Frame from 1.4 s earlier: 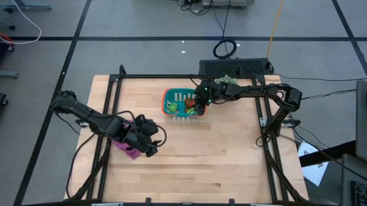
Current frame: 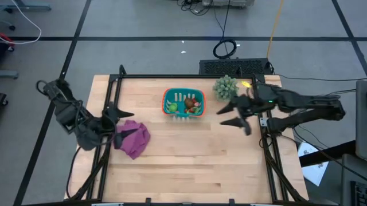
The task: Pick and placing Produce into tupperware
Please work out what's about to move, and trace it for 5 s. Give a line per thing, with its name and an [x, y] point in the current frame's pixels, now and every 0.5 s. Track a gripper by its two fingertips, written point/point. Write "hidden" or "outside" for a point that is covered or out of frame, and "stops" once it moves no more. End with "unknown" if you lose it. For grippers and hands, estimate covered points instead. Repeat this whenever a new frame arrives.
robot's left gripper: [136, 115]/[139, 130] [141, 128]/[145, 141] [154, 115]/[157, 127] [144, 115]/[145, 127] [145, 110]/[147, 121] [147, 106]/[148, 116] stops
robot's right gripper: [219, 123]/[216, 114] [226, 130]/[223, 123] [223, 119]/[221, 112] [239, 124]/[236, 116] [235, 126]/[232, 119] [232, 122]/[229, 115] [231, 125]/[228, 118] stops

